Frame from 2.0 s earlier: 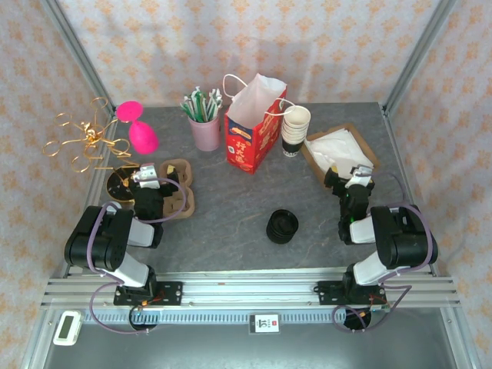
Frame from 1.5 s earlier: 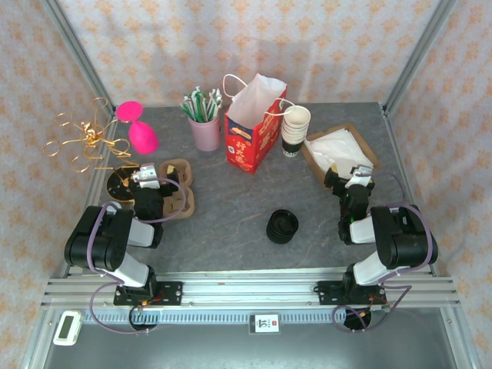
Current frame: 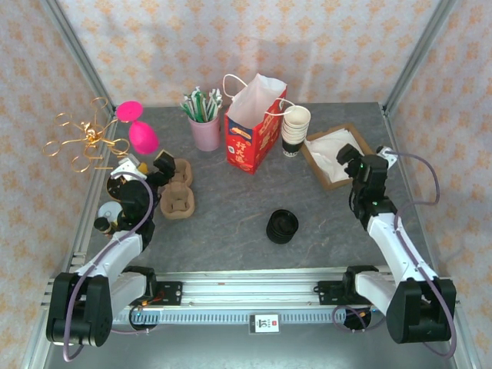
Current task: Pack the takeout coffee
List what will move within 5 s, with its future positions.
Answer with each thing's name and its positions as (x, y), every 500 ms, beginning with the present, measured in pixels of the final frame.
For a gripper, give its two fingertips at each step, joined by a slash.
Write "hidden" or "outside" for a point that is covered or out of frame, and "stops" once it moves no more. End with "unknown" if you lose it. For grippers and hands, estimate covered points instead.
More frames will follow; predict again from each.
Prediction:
black and white paper cup: (296, 123) (296, 123) (295, 122) (294, 121) (292, 119) (293, 117) (296, 116) (300, 103) (319, 112) (298, 173) (295, 172)
robot's left gripper: (144, 163)/(163, 151) (183, 165)/(202, 157) (207, 160)/(229, 154) (201, 161)/(226, 154) (200, 162)/(225, 156) (198, 163)/(224, 157) (197, 162)/(223, 156) (197, 159)/(222, 152) (195, 162)/(220, 155) (210, 178)/(234, 172) (218, 182)/(241, 177)
robot's right gripper: (350, 149)/(371, 166) (332, 133)/(353, 149) (308, 107)/(322, 115) (302, 107)/(311, 111) (303, 111)/(310, 113) (306, 112)/(308, 113) (310, 112)/(310, 112) (315, 98)/(315, 98) (337, 108)/(337, 108) (314, 166)/(314, 166) (310, 167)/(310, 167)

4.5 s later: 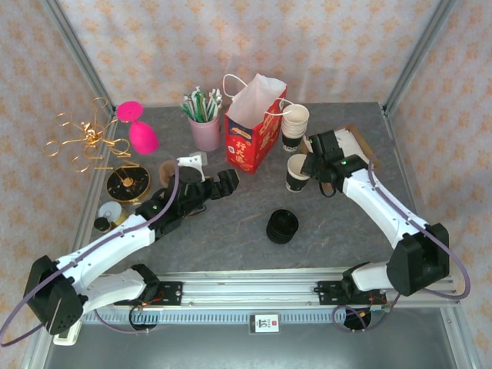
black cup lid: (284, 221) (284, 221) (284, 221) (284, 221) (284, 221) (285, 221) (289, 221) (293, 221) (298, 216) (294, 193) (292, 163)
stack of black lids: (282, 227) (282, 227) (282, 227) (282, 227) (282, 227) (284, 227) (287, 226) (291, 226) (295, 226) stops
robot's left gripper: (210, 178)/(234, 173) (218, 182)/(241, 177) (220, 183)/(244, 177) (254, 195)/(275, 196) (266, 206)/(280, 210) (267, 211)/(275, 214) (270, 212)/(273, 213) (280, 213)/(283, 214) (292, 209)/(294, 210) (275, 188)/(277, 188) (285, 171)/(286, 170)
robot's right gripper: (314, 166)/(314, 166) (310, 167)/(310, 167) (305, 158)/(318, 163) (315, 176)/(335, 186) (310, 196)/(331, 208) (309, 199)/(330, 211) (308, 199)/(330, 211) (320, 194)/(341, 210) (331, 191)/(350, 209) (329, 170)/(345, 189) (320, 145)/(323, 166)

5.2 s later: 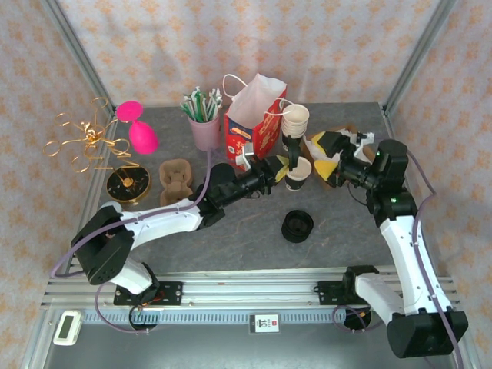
black cup lid: (293, 153) (292, 152) (291, 152) (291, 152) (291, 153) (291, 151) (297, 152) (302, 154) (299, 162) (297, 165) (296, 166)
robot's left gripper: (288, 162)/(288, 161) (289, 160)/(289, 160) (289, 161)/(289, 160) (289, 161)/(289, 161) (289, 163)/(289, 162) (283, 165)/(283, 158) (234, 163)/(239, 156) (216, 170)/(227, 166) (214, 170)/(226, 166) stops
robot's right gripper: (313, 140)/(315, 161) (296, 137)/(299, 157) (294, 139)/(298, 156) (292, 142)/(296, 156) (291, 145)/(295, 158) (291, 143)/(297, 155) (304, 147)/(319, 156) (295, 152)/(313, 156) (292, 160)/(311, 162) (289, 163)/(308, 165) (289, 165)/(308, 166)

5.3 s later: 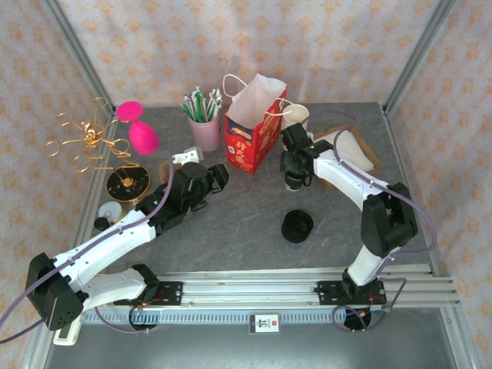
black and white paper cup: (295, 174) (298, 177) (316, 185) (334, 192) (334, 192) (337, 195) (340, 198) stops
black cup lid: (296, 166) (299, 169) (318, 178) (336, 185) (337, 185) (339, 189) (341, 193) stops
robot's left gripper: (210, 172)/(223, 168) (210, 172)/(223, 168) (217, 176)/(230, 172) (223, 177)/(235, 173) (222, 176)/(235, 173) (222, 173)/(236, 169) (217, 171)/(231, 167) (213, 172)/(227, 168) (187, 171)/(204, 166) (149, 195)/(166, 185) (137, 206)/(154, 195)
robot's right gripper: (289, 166)/(308, 167) (290, 165)/(308, 167) (307, 178)/(326, 183) (332, 182)/(350, 190) (331, 181)/(351, 190) (330, 184)/(355, 194) (327, 183)/(353, 193) (330, 182)/(357, 195) (311, 156)/(341, 166) (221, 185)/(250, 181) (182, 185)/(199, 180)

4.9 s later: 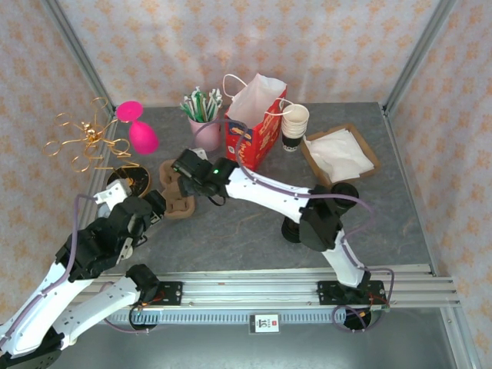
brown pulp cup carriers: (177, 189) (177, 189) (177, 189) (177, 189) (189, 196) (199, 201) (208, 201) (218, 200) (241, 198) (267, 195) (280, 192)
robot's left gripper: (140, 206)/(157, 195) (127, 207)/(142, 195) (124, 207)/(140, 194) (126, 206)/(141, 193) (133, 203)/(150, 190) (150, 197)/(167, 186) (148, 197)/(165, 186) (152, 196)/(170, 186) (164, 193)/(183, 184) (169, 192)/(187, 184) (174, 190)/(192, 182)
robot's right gripper: (187, 186)/(206, 181) (174, 185)/(188, 180) (171, 190)/(184, 184) (186, 199)/(202, 192) (211, 206)/(219, 203) (236, 211)/(243, 210) (216, 199)/(228, 195) (229, 201)/(232, 200) (263, 204)/(266, 204) (284, 203)/(287, 203) (302, 197)/(306, 198)

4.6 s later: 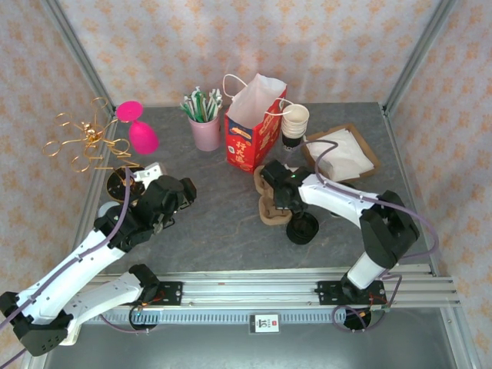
brown pulp cup carriers: (272, 194) (282, 191) (292, 188) stops
robot's left gripper: (169, 192)/(188, 184) (176, 189)/(194, 181) (184, 182)/(202, 175) (186, 180)/(204, 173) (187, 180)/(205, 173) (187, 180)/(206, 173) (188, 181)/(207, 174) (197, 180)/(214, 174) (254, 204)/(266, 200) (273, 200)/(283, 195) (278, 197)/(287, 193)
robot's right gripper: (289, 202)/(292, 202) (302, 196)/(311, 197) (291, 176)/(307, 178) (289, 180)/(300, 180) (287, 183)/(298, 183) (288, 183)/(297, 183) (291, 179)/(299, 179) stops

